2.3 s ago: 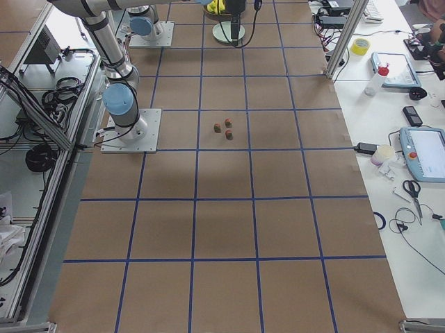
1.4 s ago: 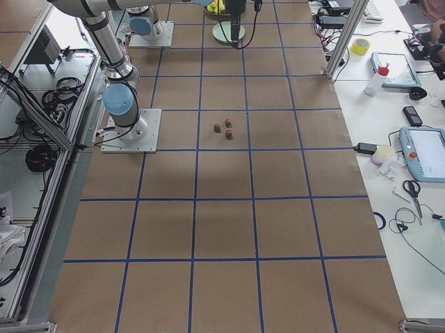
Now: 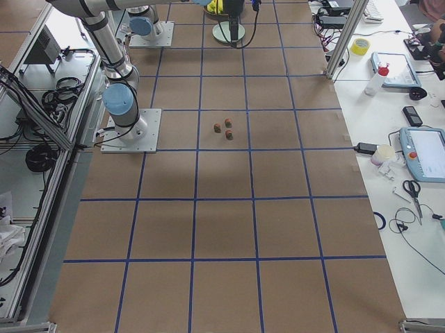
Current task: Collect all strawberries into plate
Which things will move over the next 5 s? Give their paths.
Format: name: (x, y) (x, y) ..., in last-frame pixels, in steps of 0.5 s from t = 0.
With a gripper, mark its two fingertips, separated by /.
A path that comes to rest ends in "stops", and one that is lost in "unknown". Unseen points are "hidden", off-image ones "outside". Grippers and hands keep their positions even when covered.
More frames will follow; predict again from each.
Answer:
red strawberry: (228, 123) (228, 123) (228, 123) (228, 123) (229, 121) (231, 117) (232, 112) hidden hidden hidden hidden
robot's right gripper: (233, 33)/(234, 46) (230, 57)/(230, 70) (230, 95)/(231, 108) (231, 110)/(232, 123) (226, 115)/(227, 127) (225, 119)/(226, 126) (232, 109)/(231, 115) (232, 83)/(230, 89) (234, 68)/(232, 73) (235, 67)/(233, 72) (237, 65)/(233, 77)

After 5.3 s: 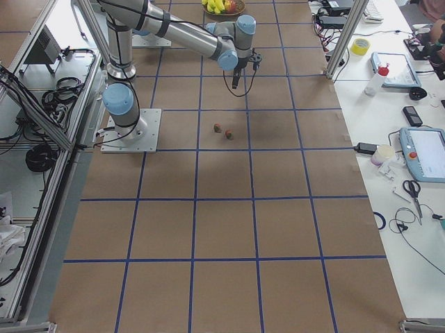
red strawberry: (229, 134) (229, 134) (229, 134) (229, 134) (229, 134) (228, 118) (227, 102) (226, 92) hidden hidden hidden
robot's left gripper: outside (242, 1)/(246, 8) (239, 35)/(248, 41) (237, 55)/(248, 61) (234, 65)/(244, 71) (236, 69)/(242, 73) (240, 68)/(243, 71) (247, 45)/(250, 47) (243, 27)/(244, 30) (239, 29)/(239, 32) (241, 25)/(240, 32)
robot's right gripper: (237, 75)/(234, 87) (238, 96)/(239, 110) (236, 120)/(237, 135) (228, 126)/(228, 140) (228, 132)/(229, 138) (232, 122)/(232, 128) (229, 102)/(229, 108) (225, 82)/(224, 88) (227, 66)/(225, 71) (227, 64)/(225, 69) (234, 67)/(230, 79)

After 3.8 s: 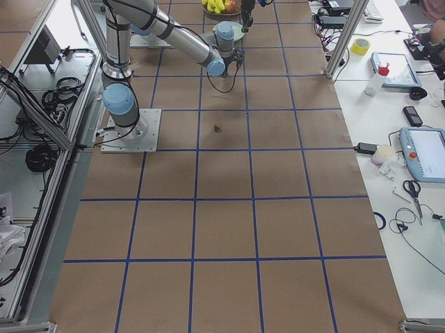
red strawberry: (217, 128) (217, 128) (217, 128) (217, 128) (217, 128) (217, 128) (219, 122) (223, 111) (227, 101) hidden hidden
robot's left gripper: (245, 31)/(247, 33) (240, 27)/(241, 30) (239, 28)/(239, 33) (243, 24)/(244, 34) (236, 43)/(245, 50) (229, 54)/(239, 61) (225, 60)/(235, 67) (226, 63)/(234, 69) (228, 66)/(232, 69) (237, 51)/(239, 54) (239, 33)/(240, 36)
robot's right gripper: (225, 71)/(223, 77) (227, 64)/(225, 69) (231, 63)/(227, 75) (235, 81)/(233, 94) (227, 109)/(228, 122) (218, 119)/(218, 133) (216, 124)/(216, 132) (221, 119)/(221, 125) (227, 96)/(226, 101) (226, 78)/(224, 84) (229, 64)/(226, 69)

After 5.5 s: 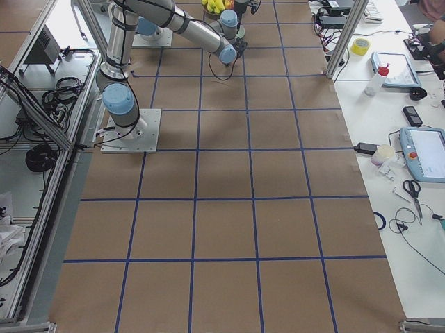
robot's left gripper: (237, 32)/(237, 35) (238, 31)/(237, 36) (239, 28)/(239, 36) (235, 41)/(240, 50) (230, 56)/(238, 64) (229, 61)/(235, 69) (230, 66)/(232, 69) (238, 50)/(240, 53) (237, 28)/(237, 30) (233, 28)/(233, 31) (238, 20)/(238, 27)
robot's right gripper: (229, 61)/(226, 65) (234, 61)/(230, 72) (249, 65)/(245, 78) (250, 53)/(248, 67) (245, 31)/(243, 45) (240, 31)/(240, 44) (237, 32)/(239, 45) (241, 33)/(244, 46) stops

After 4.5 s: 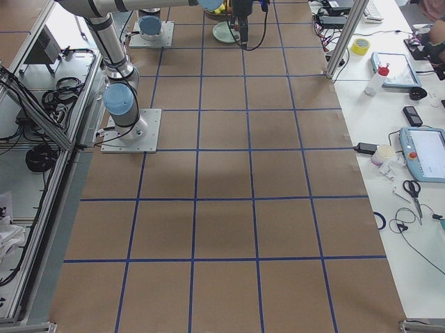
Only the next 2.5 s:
robot's left gripper: (233, 28)/(233, 31) (238, 20)/(238, 27) outside/(241, 3) outside outside outside

